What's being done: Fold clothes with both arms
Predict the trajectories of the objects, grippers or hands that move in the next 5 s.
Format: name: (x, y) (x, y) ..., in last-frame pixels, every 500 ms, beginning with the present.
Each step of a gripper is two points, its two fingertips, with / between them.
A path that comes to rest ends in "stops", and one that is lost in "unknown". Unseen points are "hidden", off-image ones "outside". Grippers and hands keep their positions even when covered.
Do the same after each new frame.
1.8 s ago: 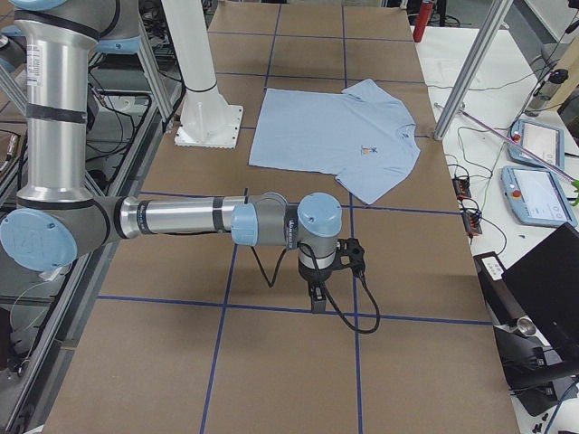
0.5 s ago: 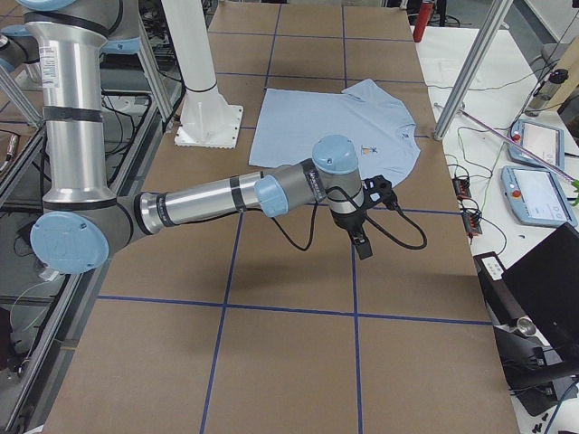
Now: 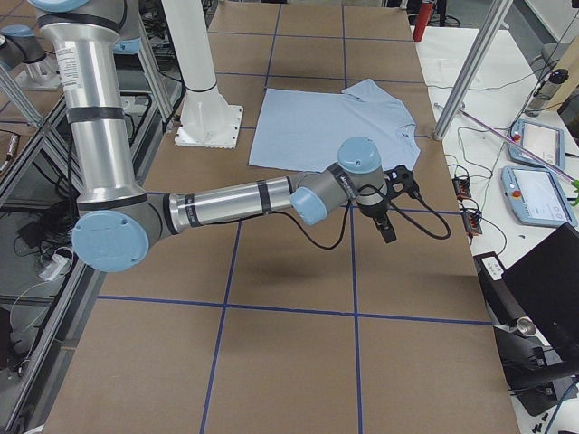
robot's right gripper: (375, 213)/(388, 238) (386, 176)/(392, 197) (377, 183)/(378, 194) (372, 194)/(373, 202) (370, 198)/(370, 206) (370, 197)/(371, 206) (371, 199)/(371, 201) (376, 181)/(376, 181) (370, 151)/(370, 151) (360, 144)/(360, 144) (363, 145)/(363, 145)

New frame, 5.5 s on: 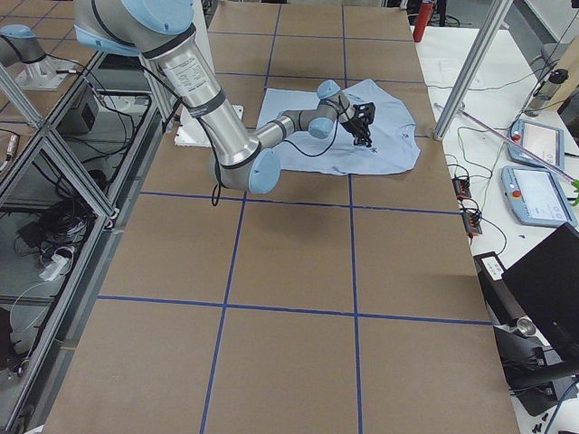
robot's left gripper: outside outside outside (364, 1)/(360, 8) (366, 39)/(367, 44) (370, 61)/(370, 65) (369, 74)/(370, 78) (367, 79)/(367, 83) (366, 80)/(366, 84) (365, 82)/(365, 84) (370, 85)/(370, 85)
robot's right gripper: (370, 144)/(370, 146) (385, 130)/(383, 145) (406, 140)/(413, 157) (412, 171)/(424, 192) (409, 181)/(422, 203) (409, 182)/(422, 205) stops

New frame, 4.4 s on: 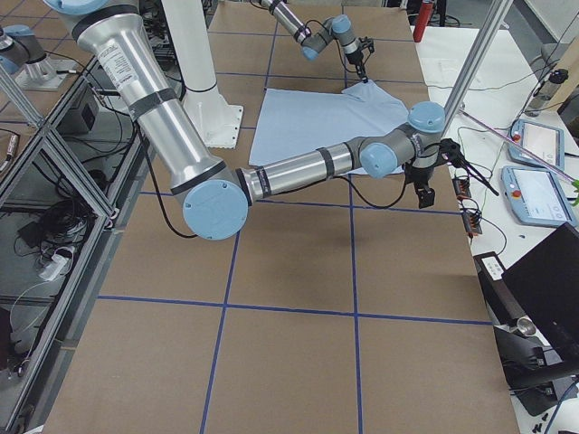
robot's left gripper: (365, 82)/(365, 84) (368, 84)/(368, 84) (370, 92)/(371, 92) (365, 103)/(365, 103) (364, 108)/(364, 109) (364, 105)/(364, 111) (356, 90)/(355, 101) (337, 74)/(335, 82) (305, 66)/(303, 72) (282, 80)/(283, 84) (272, 86)/(273, 91)
robot's right gripper: (409, 184)/(421, 206) (408, 185)/(421, 207) (408, 186)/(420, 208) (407, 187)/(419, 209) (407, 186)/(419, 209) (406, 183)/(417, 206) (378, 160)/(382, 182) (321, 135)/(315, 155) (280, 131)/(270, 149) (273, 135)/(262, 150) (272, 135)/(261, 151)

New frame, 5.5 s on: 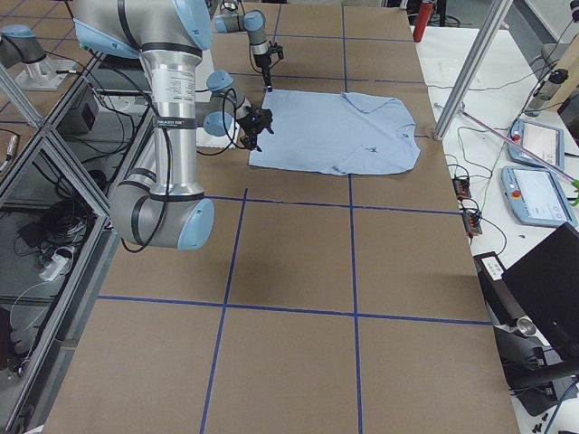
robot's left gripper: (270, 88)/(270, 93) (270, 90)/(270, 93) (269, 91)/(269, 93) (268, 92)/(268, 92) (268, 93)/(268, 93) (268, 93)/(268, 93) (268, 93)/(268, 93) (268, 93)/(268, 93) (268, 93)/(268, 93) (266, 83)/(266, 83) (253, 46)/(253, 46)
robot's right gripper: (272, 135)/(261, 151) (272, 135)/(261, 151) (271, 135)/(260, 152) (266, 139)/(255, 155) (255, 149)/(246, 161) (250, 158)/(243, 167) (251, 161)/(245, 168) (252, 163)/(247, 169) (251, 164)/(250, 165) (254, 150)/(254, 150) (244, 120)/(244, 120)

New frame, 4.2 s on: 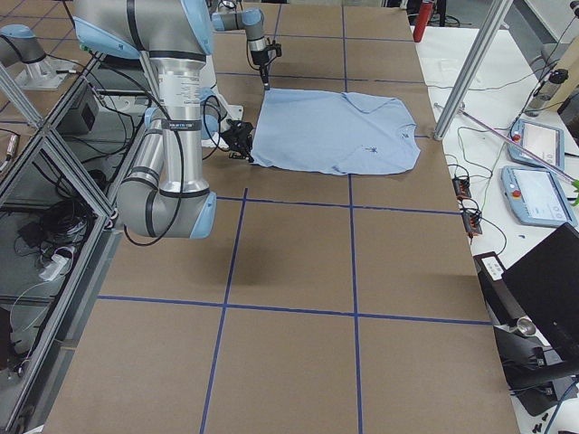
light blue T-shirt: (335, 132) (329, 128) (324, 124) (321, 122) (329, 124) (337, 126) stops
robot's left gripper: (268, 91)/(268, 91) (258, 63)/(258, 63) (259, 40)/(259, 40) (299, 41)/(299, 41) (331, 50)/(331, 50) (356, 70)/(356, 70) (362, 84)/(362, 84) (360, 83)/(360, 88) (342, 70)/(340, 79) (311, 77)/(310, 85) (304, 88)/(304, 92)
robot's right gripper: (252, 162)/(252, 162) (247, 133)/(246, 133) (251, 114)/(251, 114) (290, 114)/(290, 114) (338, 127)/(337, 127) (367, 140)/(367, 140) (373, 152)/(372, 152) (376, 149)/(372, 154) (375, 138)/(370, 153) stops

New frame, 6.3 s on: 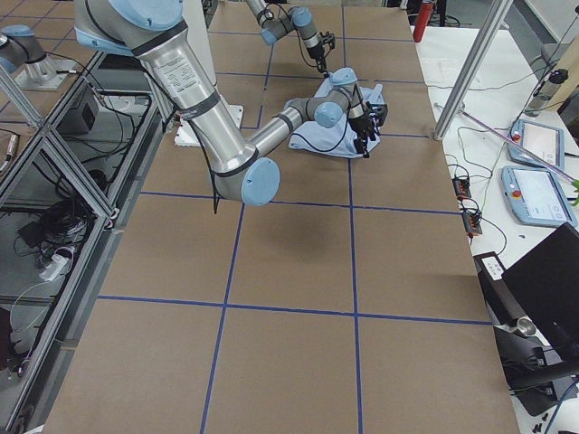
light blue T-shirt: (339, 120) (348, 110) (355, 106) (360, 104) stops
robot's left gripper: (327, 78)/(327, 78) (368, 70)/(368, 70) (388, 65)/(388, 65) (382, 56)/(379, 65) (379, 52)/(375, 63) stops
robot's right gripper: (373, 142)/(367, 157) (373, 140)/(368, 156) (373, 134)/(367, 150) (372, 123)/(365, 139) (366, 120)/(361, 129) (358, 123)/(353, 131) (355, 125)/(351, 133) (354, 127)/(350, 134) (352, 129)/(350, 134) (352, 129)/(350, 133) (352, 127)/(352, 127)

